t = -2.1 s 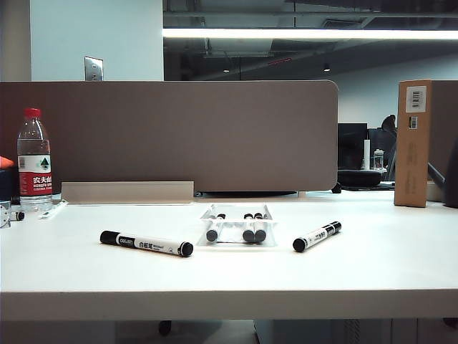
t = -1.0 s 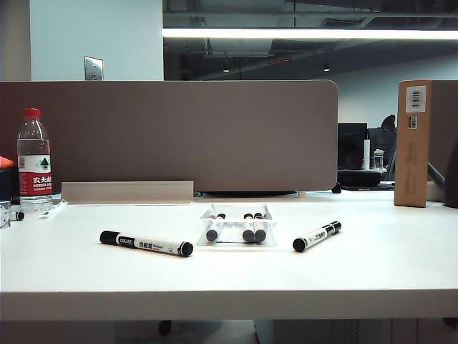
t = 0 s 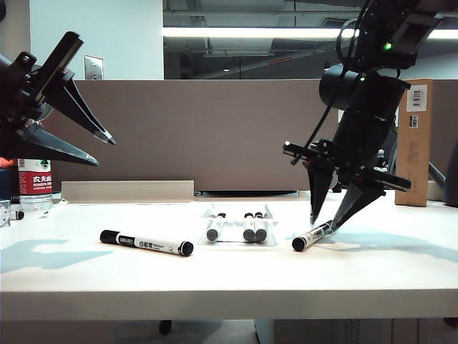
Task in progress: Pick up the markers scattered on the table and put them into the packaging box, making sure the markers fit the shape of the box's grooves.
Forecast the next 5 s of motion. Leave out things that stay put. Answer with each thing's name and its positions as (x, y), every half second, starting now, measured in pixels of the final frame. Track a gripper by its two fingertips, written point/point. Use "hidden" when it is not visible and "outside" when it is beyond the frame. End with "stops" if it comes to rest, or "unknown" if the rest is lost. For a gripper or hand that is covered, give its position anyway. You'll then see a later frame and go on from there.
black and white marker: (317, 236) (334, 237) (323, 214) (239, 192) (244, 216) (226, 228) stops
black and white marker: (147, 244) (147, 244) (147, 244) (147, 244) (147, 244) (147, 244) (147, 244) (148, 243) (164, 202) (197, 172) (247, 181)
robot's left gripper: (96, 162)/(111, 144) (95, 165)/(110, 147) (96, 165)/(110, 147) (96, 164)/(111, 146) (99, 161)/(113, 142) (38, 217)/(61, 205) (4, 239)/(4, 239) (22, 223)/(22, 222) (47, 208)/(48, 208) (119, 119)/(119, 118) (134, 88)/(134, 87)
robot's right gripper: (313, 224)/(335, 231) (324, 235)/(334, 237) (311, 193)/(317, 194) (232, 184)/(237, 187) (226, 180)/(245, 189) (137, 181)/(159, 190) (135, 229)/(157, 230) (143, 245)/(155, 245) (135, 222)/(142, 222) (212, 171)/(217, 171) (248, 182)/(254, 182)

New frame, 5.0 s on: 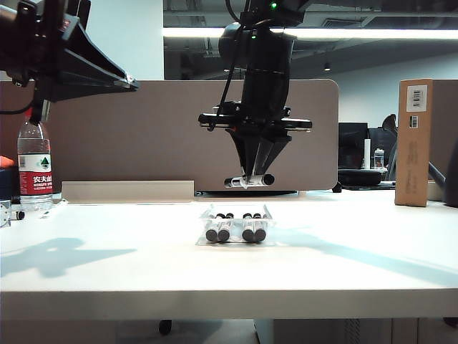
black and white marker: (249, 181) (251, 207) (234, 206) (236, 228) stops
robot's left gripper: (134, 89)/(134, 88) (145, 83)/(145, 83) (137, 95)/(137, 95) (137, 94)/(138, 94) (99, 16)/(100, 16) outside outside outside outside outside outside
robot's right gripper: (248, 182)/(254, 182) (247, 208)/(253, 208) (228, 202)/(250, 205) (235, 192)/(248, 193) (249, 81)/(252, 82) (238, 5)/(241, 7) outside stops

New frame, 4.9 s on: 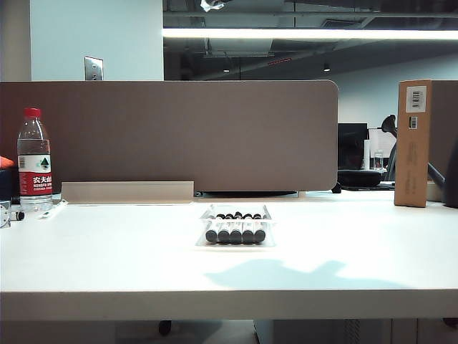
robot's right gripper: outside outside outside outside outside outside outside (455, 18)/(457, 19) outside outside outside

